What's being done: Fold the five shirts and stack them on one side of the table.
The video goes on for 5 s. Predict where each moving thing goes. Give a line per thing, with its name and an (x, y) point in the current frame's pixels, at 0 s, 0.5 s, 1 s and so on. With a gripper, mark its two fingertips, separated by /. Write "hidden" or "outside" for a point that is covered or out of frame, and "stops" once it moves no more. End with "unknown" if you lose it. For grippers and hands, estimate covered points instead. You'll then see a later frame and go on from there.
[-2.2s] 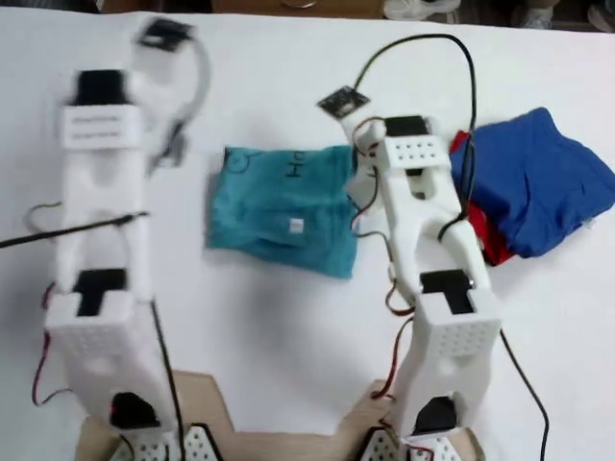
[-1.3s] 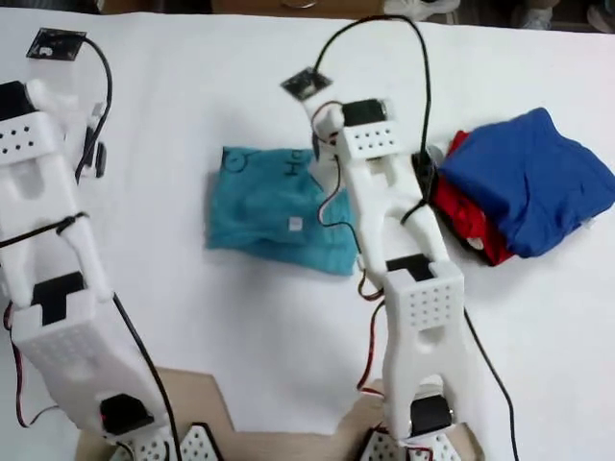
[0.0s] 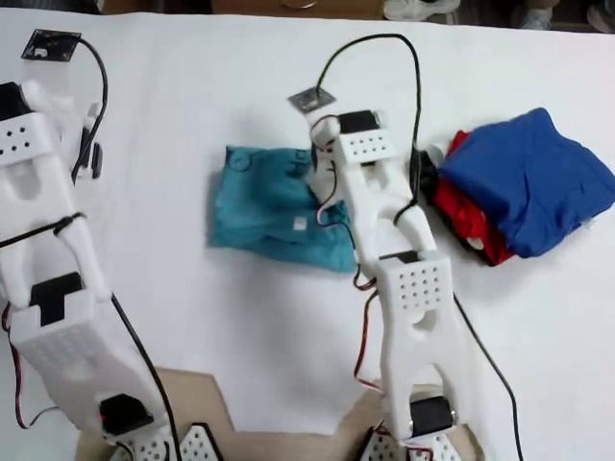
teal folded shirt: (286, 206) (298, 192) (310, 178) (322, 164) (322, 163) (323, 162) (323, 161) (324, 160) (325, 158) stops
left gripper: (96, 168)/(84, 162) (98, 172)/(86, 166) (101, 175)/(88, 169) (103, 179)/(90, 172) (103, 178)/(90, 172) (103, 178)/(90, 171) (103, 178)/(90, 171) (101, 178)/(88, 171) (99, 178)/(86, 171) stops
right gripper: (322, 198)/(336, 192) (328, 185)/(343, 179) (333, 172)/(349, 166) (339, 158)/(356, 154) (340, 161)/(365, 158) (340, 164)/(373, 163) (340, 167)/(382, 167) (324, 177)/(369, 179) (332, 169)/(361, 173) (339, 169)/(361, 171) (346, 169)/(360, 169)

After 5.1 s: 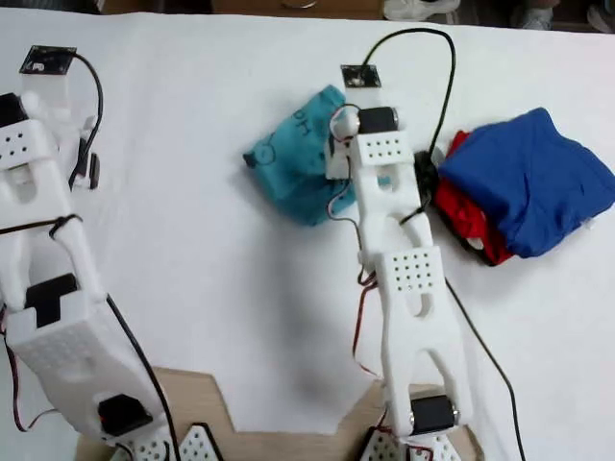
teal folded shirt: (328, 157) (361, 130) (395, 103) (443, 106) (495, 115) (534, 130) (526, 164) (537, 180) (540, 183) stops
left gripper: (94, 180)/(82, 173) (96, 184)/(83, 178) (99, 189)/(85, 183) (113, 182)/(100, 176) (131, 172)/(118, 166) (145, 164)/(133, 158) (145, 164)/(133, 158) (146, 164)/(134, 159) (152, 165)/(139, 159) (159, 165)/(146, 159) (163, 165)/(150, 159)
right gripper: (347, 169)/(360, 169) (379, 139)/(393, 139) (412, 109)/(426, 109) (461, 110)/(476, 112) (516, 119)/(530, 123) (559, 132)/(572, 138) (558, 159)/(571, 165) (571, 183)/(585, 189) (561, 192)/(579, 199) (573, 190)/(594, 199) (573, 198)/(598, 208)

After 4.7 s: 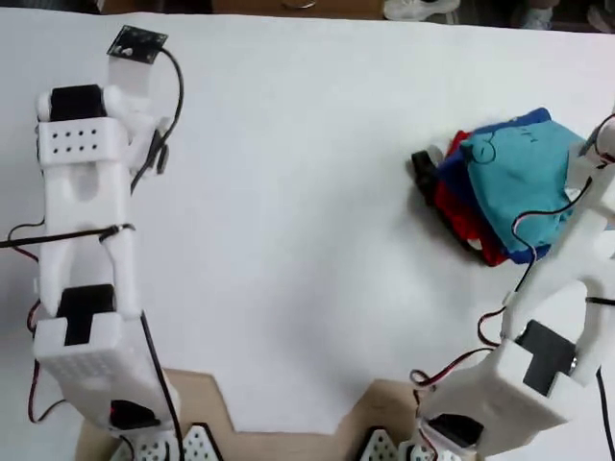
teal folded shirt: (541, 183) (541, 183) (540, 183) (539, 182) (534, 185) (530, 189) (534, 194) (536, 189) (538, 181) stops
left gripper: (161, 164)/(149, 158) (163, 165)/(151, 159) (160, 169)/(148, 163) (158, 172)/(145, 166) (154, 172)/(142, 167) (152, 173)/(139, 167) (150, 175)/(138, 169) (146, 178)/(134, 172) (150, 173)/(138, 168) (141, 293)/(130, 288) (149, 329)/(138, 325)
right gripper: (580, 187)/(603, 198) (569, 205)/(596, 215) (529, 191)/(559, 199) (489, 177)/(523, 182) (506, 189)/(537, 196) (520, 205)/(548, 213) (530, 222)/(558, 230) (549, 187)/(576, 196) (542, 165)/(570, 174) (521, 245)/(548, 249) (487, 297)/(509, 297)

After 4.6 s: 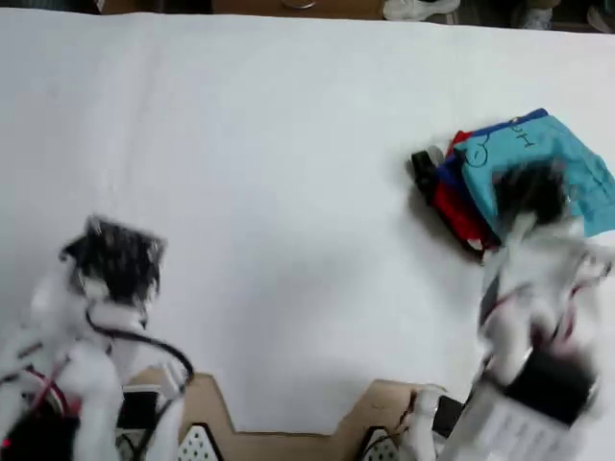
left gripper: (138, 324)/(127, 319) (152, 331)/(140, 327) (165, 338)/(154, 334) stops
right gripper: (515, 267)/(542, 269) (480, 304)/(501, 304) (446, 342)/(459, 339) stops

